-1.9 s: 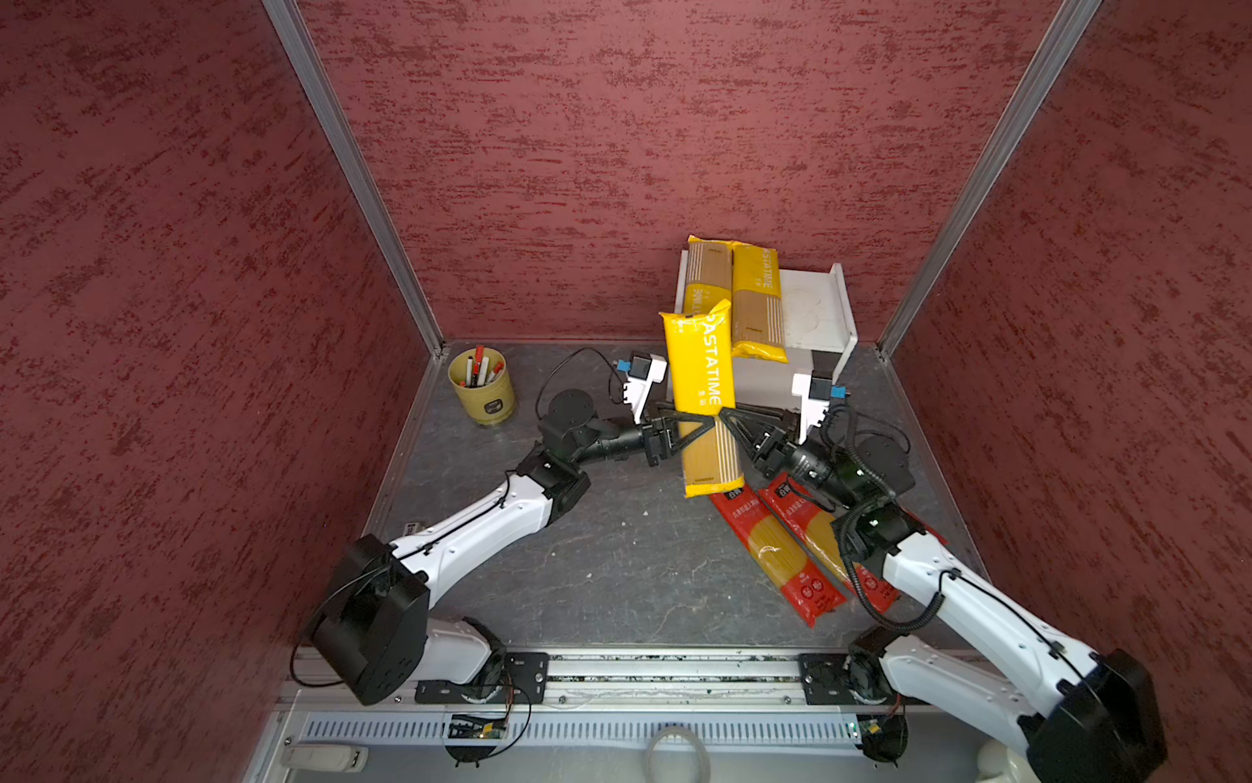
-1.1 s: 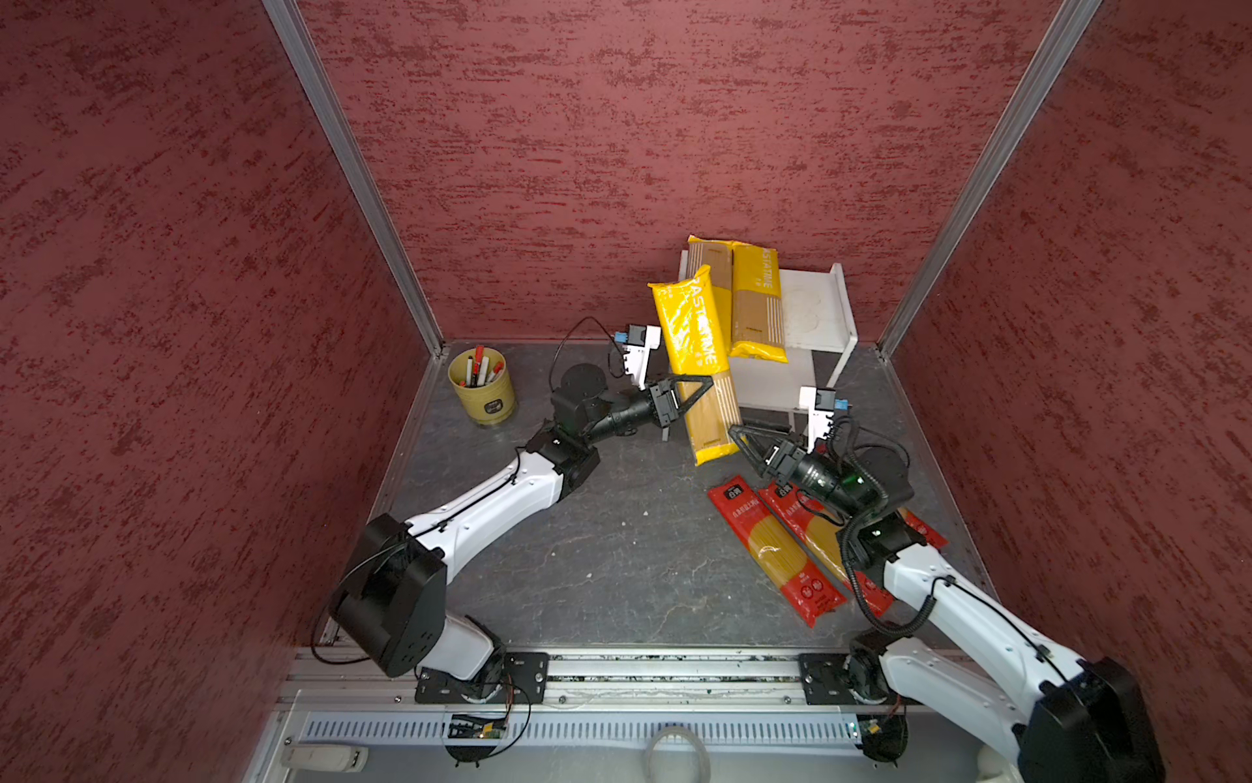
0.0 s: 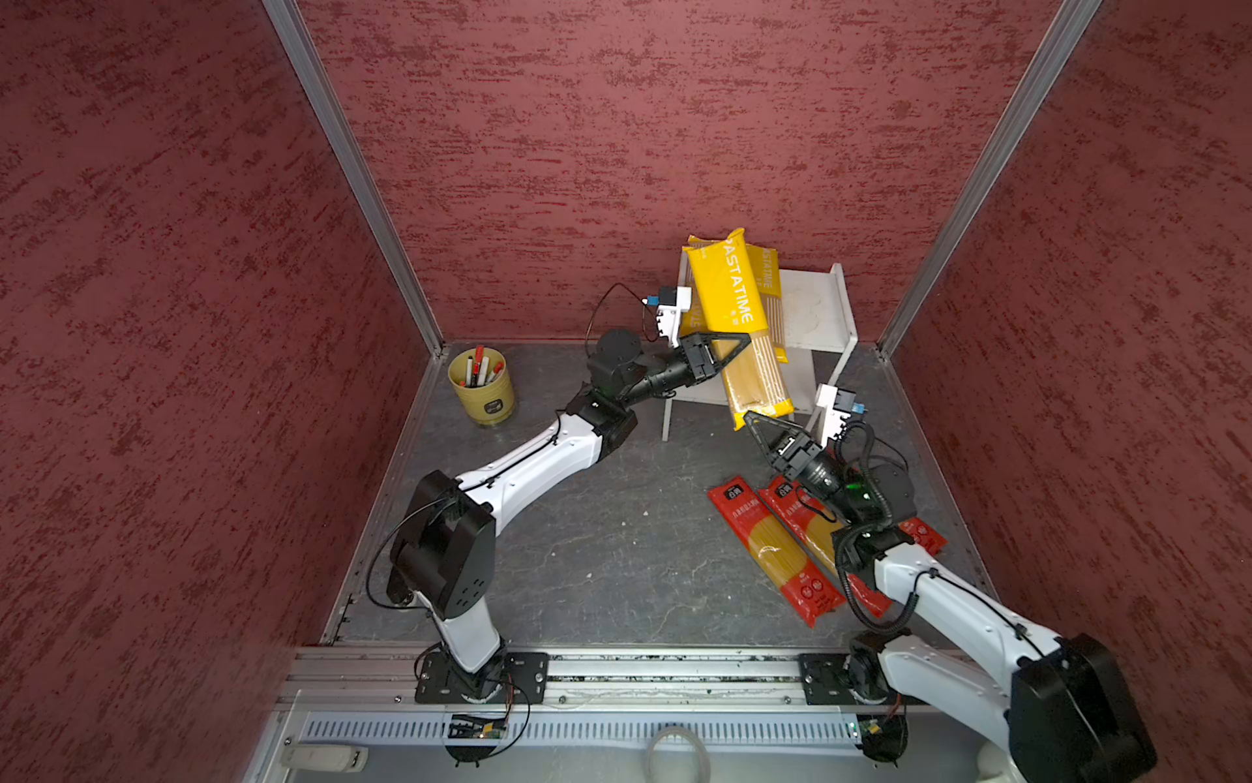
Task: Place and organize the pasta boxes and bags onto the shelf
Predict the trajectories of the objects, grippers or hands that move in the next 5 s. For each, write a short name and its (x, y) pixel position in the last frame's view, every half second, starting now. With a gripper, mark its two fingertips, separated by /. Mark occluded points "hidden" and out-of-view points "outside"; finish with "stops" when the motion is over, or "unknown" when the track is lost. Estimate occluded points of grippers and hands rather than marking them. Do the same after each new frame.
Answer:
yellow pasta bag: (741, 329) (753, 321) (781, 316) (812, 306) stops
robot's left gripper: (746, 340)/(749, 338) (755, 331)/(763, 325) (736, 328)/(756, 320) (710, 335)/(733, 329) (690, 353)/(715, 348) (684, 358)/(709, 353) (680, 374)/(704, 369) (687, 385)/(713, 382) (698, 395)/(724, 394) (699, 423)/(728, 428) (711, 499)/(746, 510)
robot's right gripper: (748, 413)/(747, 410) (761, 399)/(760, 399) (791, 367)/(790, 370) (819, 348)/(818, 353) (817, 335)/(817, 341) (805, 335)/(803, 348) (819, 344)/(817, 357) (829, 344)/(827, 365) (818, 346)/(817, 353) (808, 370)/(809, 388) (778, 501)/(792, 519)

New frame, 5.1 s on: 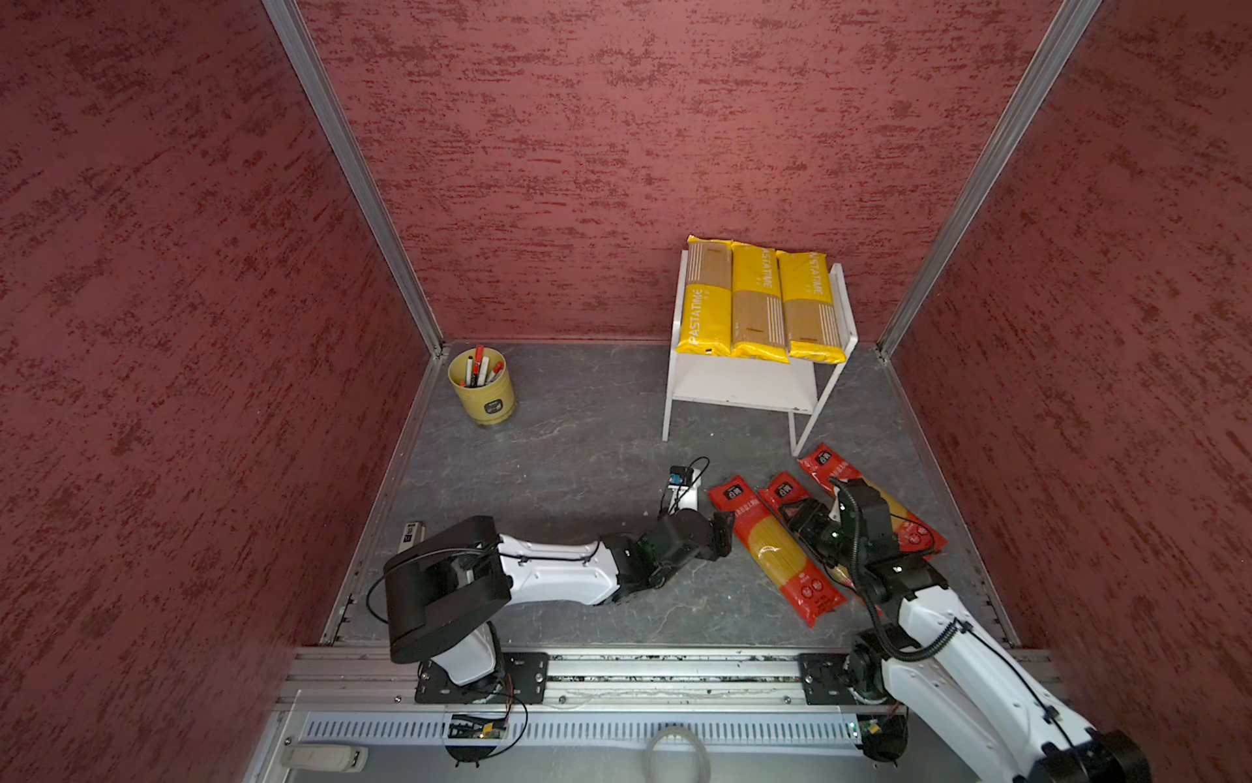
red spaghetti bag: (775, 550) (749, 546) (710, 550) (717, 542) (717, 540) (711, 537) (712, 536) (711, 514) (709, 485) (707, 468) (705, 462)
robot's left gripper: (698, 511)/(733, 515) (671, 524)/(701, 514) (662, 534)/(692, 521) (683, 499)/(698, 491) (694, 542)/(717, 536) (687, 533)/(694, 530) (687, 528)/(695, 524) (682, 494)/(694, 488) (666, 447)/(682, 448) (681, 437)/(695, 445) (702, 434)/(708, 441)
robot's right gripper: (779, 509)/(796, 527) (743, 526)/(763, 542) (713, 520)/(732, 534) (719, 526)/(738, 540) (733, 526)/(747, 537) (710, 521)/(719, 529) (717, 524)/(718, 526) (722, 508)/(723, 510) (719, 477)/(719, 477) (713, 460)/(713, 459) (714, 458)/(714, 457)

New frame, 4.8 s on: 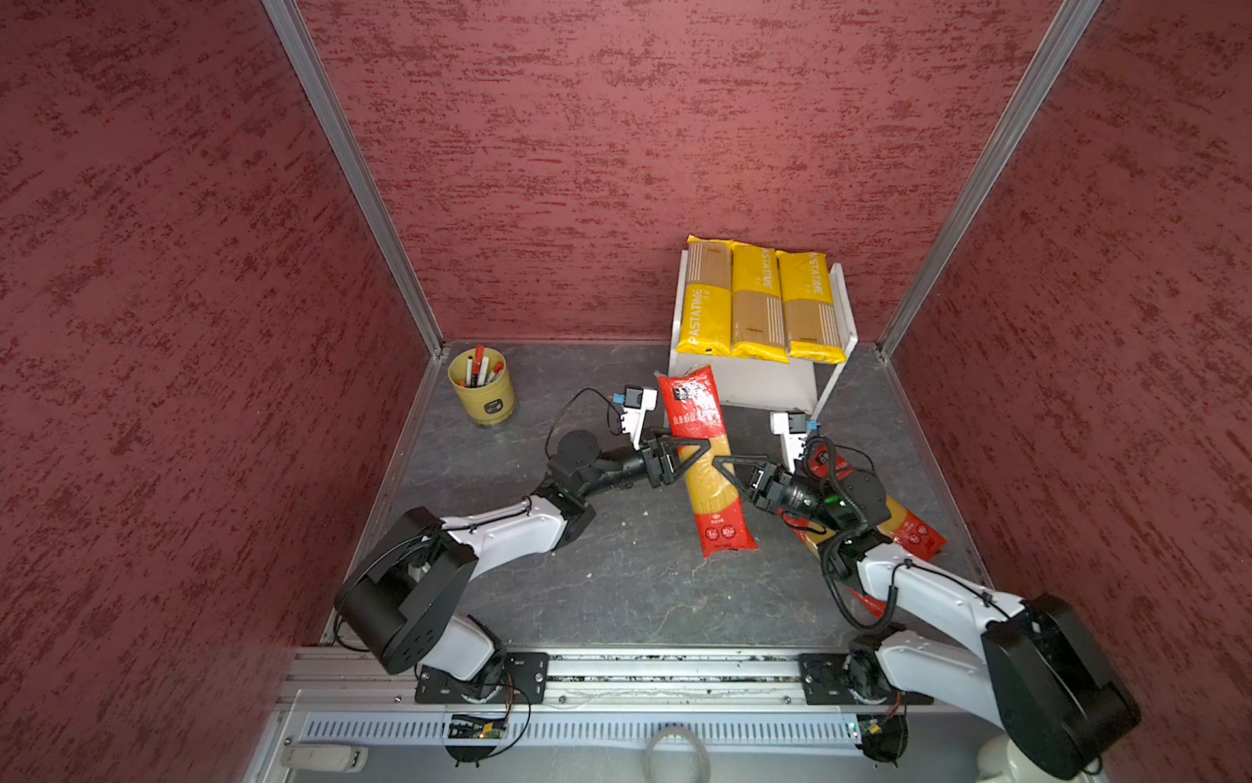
red spaghetti bag: (706, 462) (704, 462) (710, 482) (714, 472) (722, 459) (725, 448) (735, 420) (719, 380) (710, 368) (706, 365) (700, 357)
robot's left gripper: (699, 435)/(708, 444) (704, 436)/(709, 441) (708, 455)/(713, 456) (712, 445)/(716, 444) (717, 434)/(721, 432) (716, 421)/(724, 414) (688, 415)/(702, 406) (658, 436)/(674, 428) (646, 435)/(666, 428) (659, 449)/(681, 444) (661, 449)/(684, 444)
robot's right gripper: (714, 459)/(714, 458) (715, 458)/(714, 457) (723, 478)/(725, 475) (730, 512)/(740, 512) (731, 517)/(738, 518) (736, 503)/(737, 504) (740, 468)/(742, 471) (725, 412)/(726, 417) (706, 402)/(707, 412) (710, 412)/(710, 416) (699, 399)/(700, 404)

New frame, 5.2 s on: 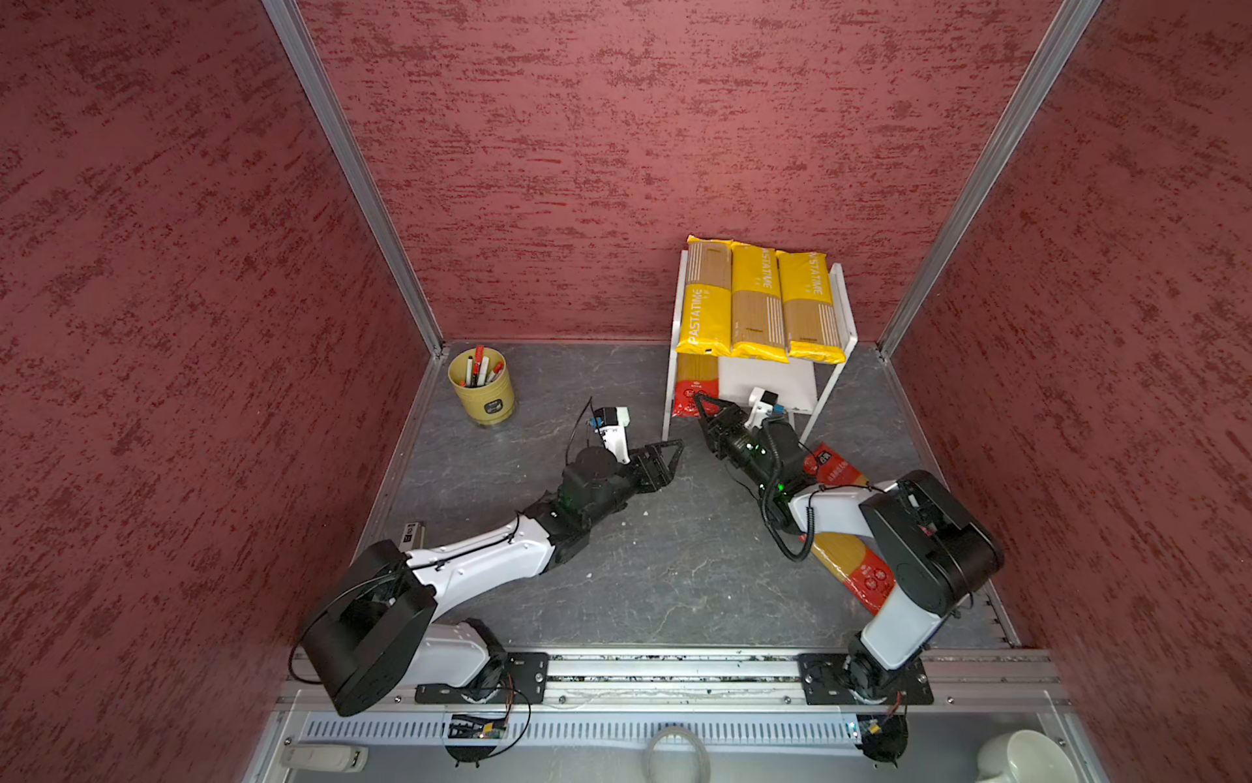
red spaghetti bag: (833, 542) (833, 542) (831, 542) (830, 542) (827, 542) (815, 541) (793, 538) (775, 536) (775, 537) (752, 538) (722, 540)
robot's left gripper: (658, 449)/(682, 444) (688, 465)/(721, 474) (711, 488)/(744, 499) (700, 488)/(731, 493) (700, 494)/(731, 498) (714, 500)/(744, 505) (704, 501)/(733, 503) (728, 525)/(757, 531) (730, 536)/(757, 538) (705, 512)/(729, 504) (676, 510)/(701, 503)
robot's right gripper: (697, 396)/(697, 409) (715, 449)/(721, 464) (780, 485)/(804, 502) (761, 509)/(782, 525) (751, 489)/(774, 505) (802, 510)/(827, 529) (736, 497)/(755, 513) (760, 486)/(779, 505) (788, 508)/(811, 527) (737, 529)/(758, 547) (738, 517)/(758, 535)

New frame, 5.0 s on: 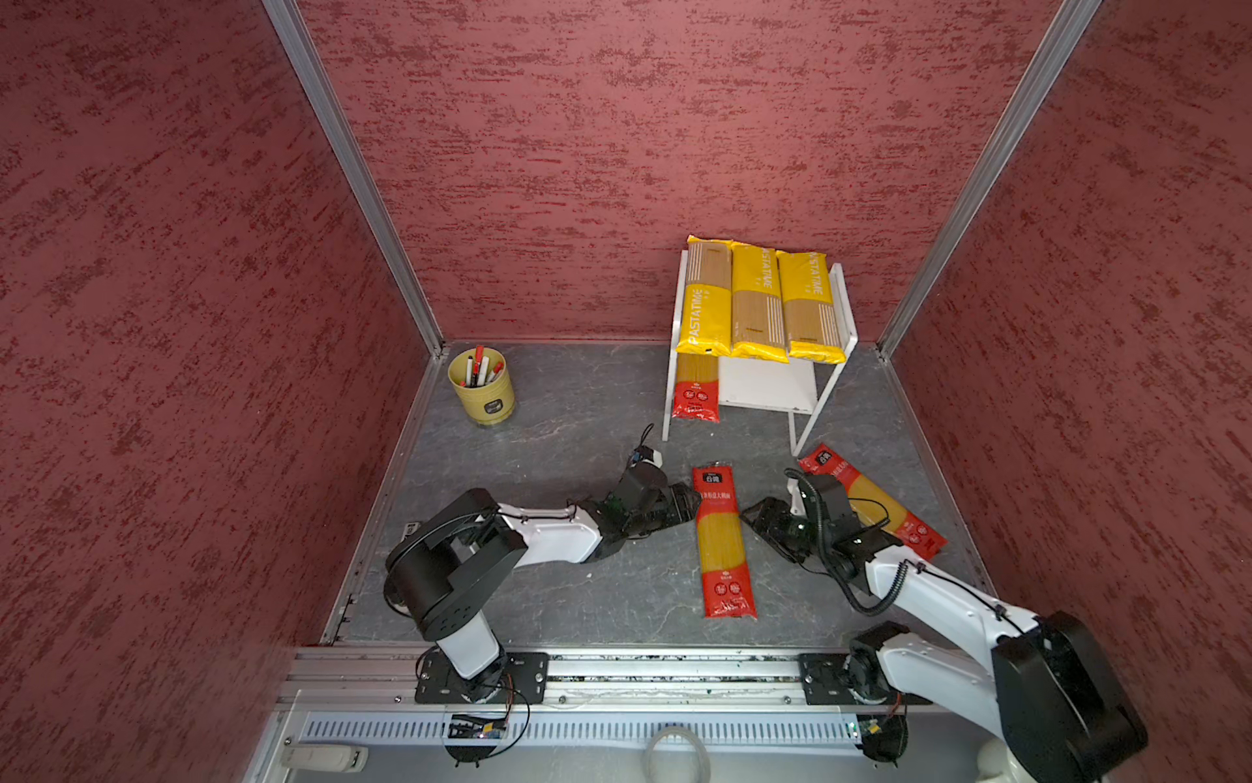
red spaghetti bag: (722, 540) (720, 539) (725, 526) (737, 503) (744, 473) (742, 439) (743, 425) (744, 418) (747, 403) (749, 389) (751, 386)
robot's left gripper: (675, 507)/(700, 499) (697, 533)/(711, 530) (701, 527)/(712, 524) (700, 501)/(718, 498) (694, 479)/(715, 486) (718, 475)/(735, 479) (737, 476)/(743, 476) (737, 477)/(743, 473) (753, 447)/(760, 441) (737, 437)/(751, 427) (746, 434)/(752, 430)
robot's right gripper: (739, 517)/(758, 534) (721, 517)/(730, 526) (725, 517)/(727, 519) (745, 504)/(746, 504) (749, 453)/(751, 453) (749, 416)/(749, 417) (754, 403)/(754, 404) (760, 405)/(763, 413) (778, 426)/(786, 439) (765, 441)/(773, 459) (754, 431)/(756, 448)

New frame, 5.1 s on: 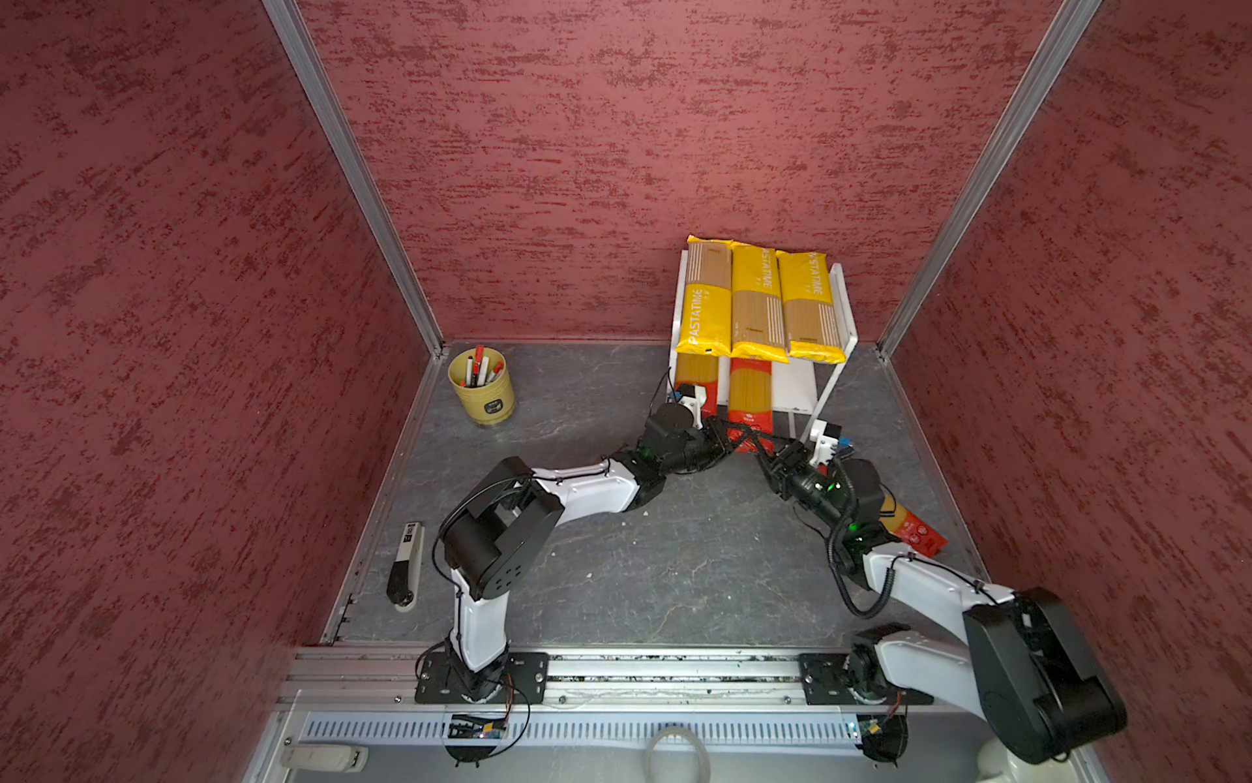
robot's left gripper: (747, 433)/(751, 430) (738, 441)/(747, 433) (704, 448)/(717, 439) (680, 464)/(696, 456) (703, 484)/(727, 486) (722, 494)/(748, 502) (719, 495)/(746, 503) stops
robot's right gripper: (753, 433)/(754, 447) (756, 436)/(757, 440) (746, 415)/(746, 417) (743, 410)/(745, 414) (753, 439)/(764, 450) (834, 472)/(856, 495) (848, 500)/(866, 524) (826, 513)/(841, 535) (853, 468)/(871, 494) (867, 493)/(883, 520) (822, 515)/(839, 540)

